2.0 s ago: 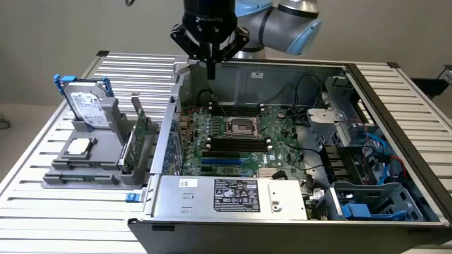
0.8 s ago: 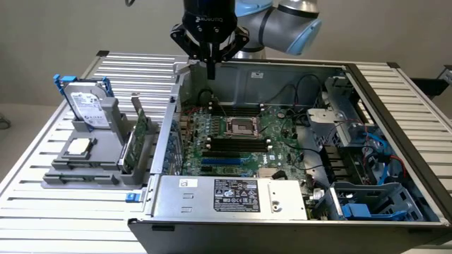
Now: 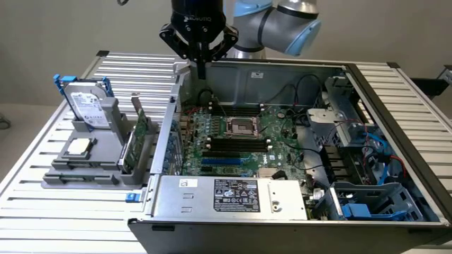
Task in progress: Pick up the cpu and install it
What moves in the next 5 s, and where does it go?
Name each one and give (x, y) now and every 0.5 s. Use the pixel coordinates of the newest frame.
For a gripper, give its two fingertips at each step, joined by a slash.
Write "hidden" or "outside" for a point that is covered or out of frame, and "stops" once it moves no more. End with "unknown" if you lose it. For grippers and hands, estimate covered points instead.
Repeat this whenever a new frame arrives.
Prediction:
gripper: (199, 76)/(199, 76) (187, 75)/(187, 75) (175, 75)/(175, 75) (163, 75)/(163, 75) (151, 76)/(151, 76) (139, 76)/(139, 76) (127, 77)/(127, 77) (115, 78)/(115, 77) (103, 79)/(103, 79) (90, 81)/(90, 81) (79, 82)/(79, 82)

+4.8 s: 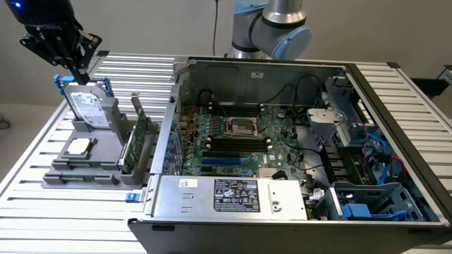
gripper: (84, 81)/(83, 81) (72, 83)/(72, 83) (61, 84)/(61, 84) (55, 85)/(55, 85) (55, 85)/(55, 85) (55, 85)/(55, 85) (57, 85)/(53, 85) (62, 85)/(48, 84) (66, 86)/(43, 84) (66, 89)/(44, 88) (69, 93)/(44, 91)

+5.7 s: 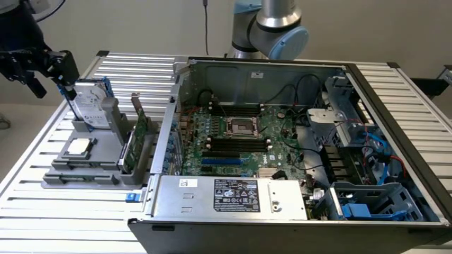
gripper: (72, 97)/(43, 95) (73, 100)/(45, 98) (74, 104)/(47, 102) (76, 107)/(49, 105) (77, 111)/(50, 110) (77, 117)/(49, 116) (77, 122)/(50, 120) (78, 126)/(51, 125) (80, 130)/(51, 128) (81, 132)/(51, 131) (83, 134)/(54, 133)

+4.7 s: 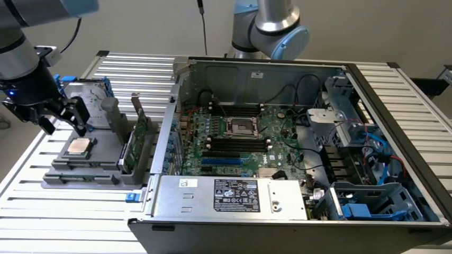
gripper: (81, 133)/(52, 131) (84, 135)/(55, 133) (85, 136)/(57, 134) (86, 137)/(58, 136) (87, 139)/(59, 138) (89, 141)/(61, 140) (90, 143)/(62, 142) (90, 144)/(63, 143) stops

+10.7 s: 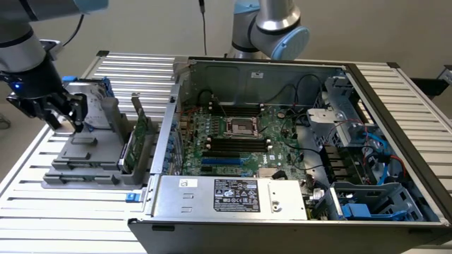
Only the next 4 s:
square silver CPU: (66, 128) (66, 120) (66, 113) (68, 105) (71, 96) (75, 87) (78, 79) (83, 71) (87, 67)
gripper: (78, 130)/(58, 128) (78, 123)/(57, 121) (78, 115)/(57, 114) (79, 107)/(56, 106) (81, 99)/(58, 98) (86, 90)/(62, 88) (92, 81)/(67, 79) (98, 73)/(73, 71) (105, 67)/(79, 64)

